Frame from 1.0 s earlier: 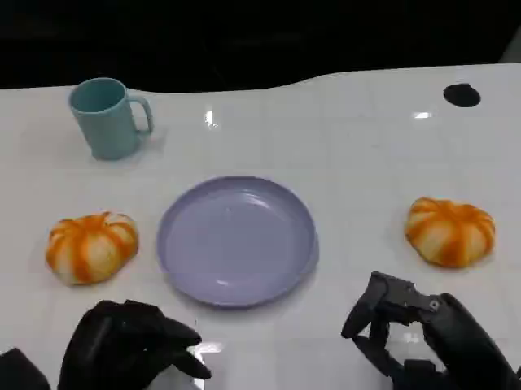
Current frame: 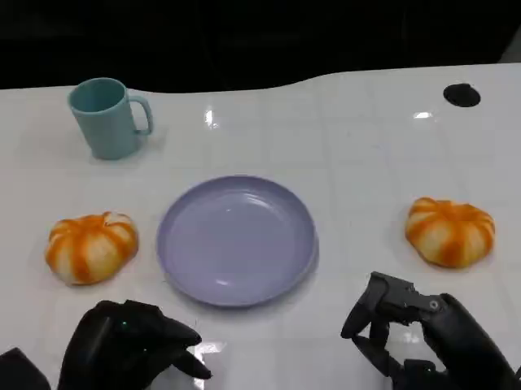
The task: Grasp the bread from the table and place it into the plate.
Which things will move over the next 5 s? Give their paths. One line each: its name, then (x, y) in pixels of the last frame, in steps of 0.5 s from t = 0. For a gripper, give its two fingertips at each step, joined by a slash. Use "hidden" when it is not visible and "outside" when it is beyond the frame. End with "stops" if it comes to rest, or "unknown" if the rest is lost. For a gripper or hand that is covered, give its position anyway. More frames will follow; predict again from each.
orange striped ring bread: (450, 232) (450, 232) (450, 232) (450, 232) (450, 232) (450, 232) (450, 232) (449, 231) (449, 231) (421, 202) (361, 206)
right gripper: (353, 337)/(344, 335) (359, 319)/(339, 297) (378, 301)/(347, 252) (411, 289)/(368, 226) (422, 278)/(382, 203) (434, 268)/(398, 197) (433, 265)/(403, 203) (432, 262)/(408, 210) (431, 258)/(414, 216) (403, 236)/(392, 193) (348, 246)/(334, 202)

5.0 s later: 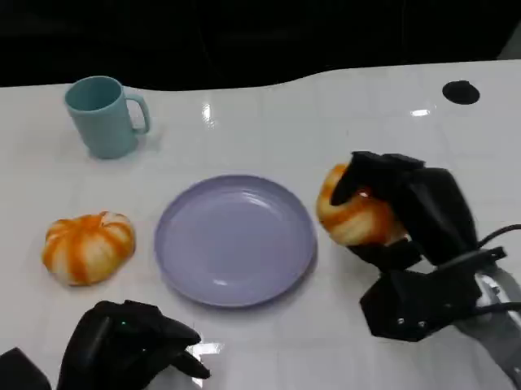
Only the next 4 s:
orange striped ring bread: (361, 206) (291, 215) (265, 232) (243, 258) (248, 260) stops
right gripper: (348, 246)/(334, 202) (282, 255)/(263, 211) (259, 271)/(230, 219) (249, 274)/(217, 198) (264, 283)/(233, 203) (292, 287)/(266, 233) (323, 297)/(305, 279) (344, 318)/(330, 309) (366, 338)/(354, 339)

